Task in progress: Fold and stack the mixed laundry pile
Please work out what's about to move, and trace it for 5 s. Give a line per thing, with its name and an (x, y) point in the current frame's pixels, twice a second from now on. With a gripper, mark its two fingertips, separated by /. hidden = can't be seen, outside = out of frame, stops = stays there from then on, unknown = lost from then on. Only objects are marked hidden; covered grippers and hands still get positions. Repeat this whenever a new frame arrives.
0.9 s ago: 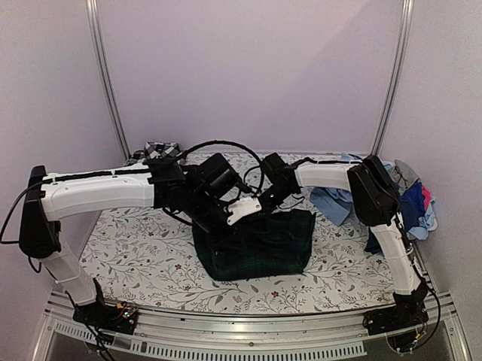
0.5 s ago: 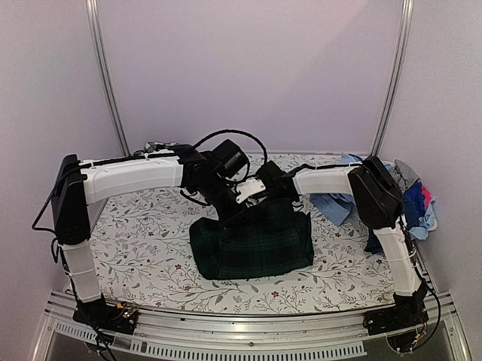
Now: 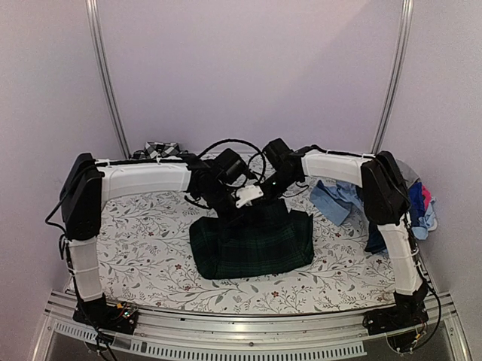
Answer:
dark green plaid garment: (252, 241) (251, 244) (251, 244) (252, 235) (248, 214) (248, 214) (249, 213) (251, 210) (250, 206) (252, 196) (221, 166)
robot's left gripper: (243, 223)/(244, 226) (216, 188)/(230, 199) (220, 240)/(231, 240) (223, 233)/(231, 230) (193, 196)/(213, 188) (182, 226)/(200, 212) (200, 227)/(212, 211) (220, 220)/(230, 209) (226, 216)/(233, 208) (230, 194)/(231, 194) (197, 161)/(198, 161)
robot's right gripper: (243, 208)/(254, 205) (278, 166)/(289, 168) (266, 230)/(274, 233) (261, 238)/(269, 242) (263, 210)/(275, 213) (287, 215)/(306, 225) (281, 214)/(298, 226) (269, 216)/(282, 225) (261, 216)/(272, 224) (264, 207)/(278, 219) (280, 206)/(298, 218)

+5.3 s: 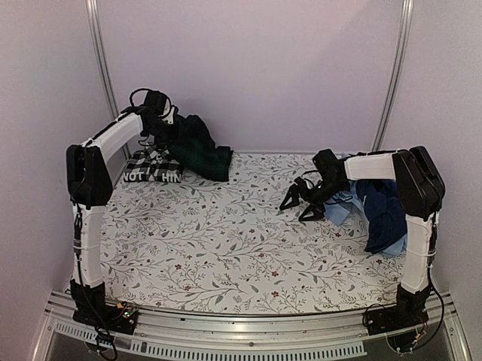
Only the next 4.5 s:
dark green plaid garment: (196, 148) (189, 143) (192, 138) (197, 132) (173, 146) (159, 156) (154, 159) stops
robot's left gripper: (182, 141)/(183, 141) (174, 135)/(175, 135) (177, 126)/(178, 126) (183, 121)/(184, 122) (153, 137)/(154, 137) (124, 154)/(136, 151) (111, 152)/(132, 147) (133, 137)/(154, 133) (134, 165)/(153, 159) (127, 119)/(149, 115)
robot's right gripper: (281, 209)/(299, 220) (280, 205)/(298, 216) (279, 204)/(297, 215) (279, 205)/(297, 217) (279, 205)/(297, 217) (279, 206)/(297, 217) (279, 204)/(298, 215) (279, 182)/(297, 191) (287, 172)/(306, 180) (315, 136)/(334, 143)

